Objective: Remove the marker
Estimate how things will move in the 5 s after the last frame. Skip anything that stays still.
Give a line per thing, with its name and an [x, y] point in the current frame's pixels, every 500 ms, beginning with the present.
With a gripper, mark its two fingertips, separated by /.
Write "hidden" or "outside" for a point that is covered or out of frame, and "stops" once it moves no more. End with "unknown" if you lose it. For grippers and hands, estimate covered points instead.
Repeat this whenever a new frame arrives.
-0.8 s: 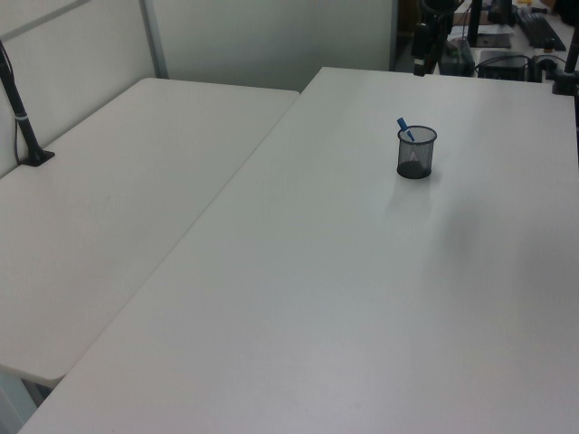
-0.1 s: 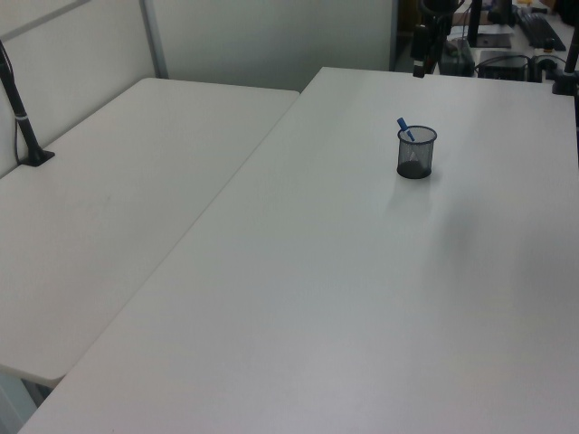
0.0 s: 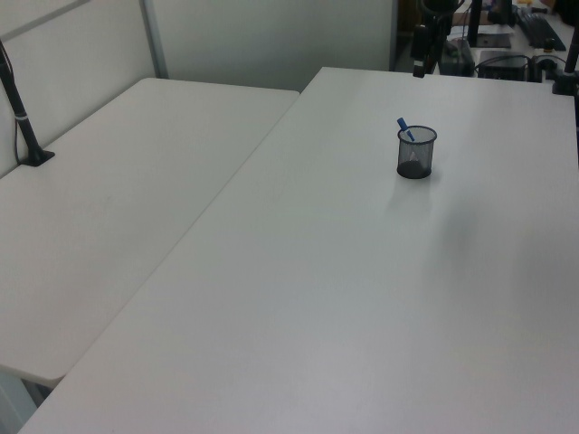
blue and white marker: [413, 141] [413, 141] [413, 141] [413, 141] [413, 141] [414, 140] [416, 123] [421, 120] [409, 181] [392, 217] [384, 231]
gripper: [434, 61]/[419, 77] [434, 58]/[425, 74] [447, 59]/[440, 76] [428, 93]/[413, 111] [412, 112]/[398, 126] [400, 127]/[396, 130] [404, 94]/[400, 96] [409, 73]/[406, 76] [390, 168]/[387, 172] [366, 208]/[364, 212] [362, 211]/[353, 223]

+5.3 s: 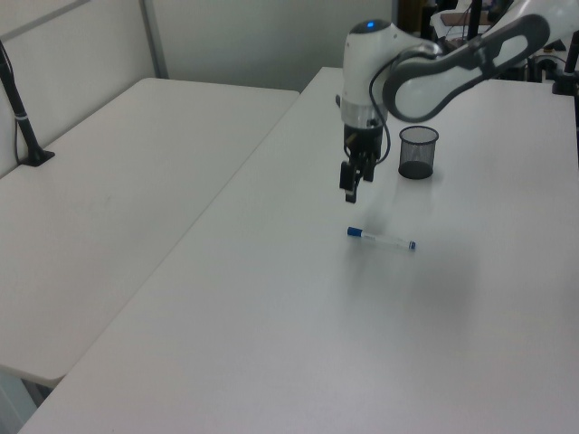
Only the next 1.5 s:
gripper: [367, 184]/[351, 203] [417, 91]/[397, 110] [456, 44]/[435, 54] [446, 44]/[429, 56]

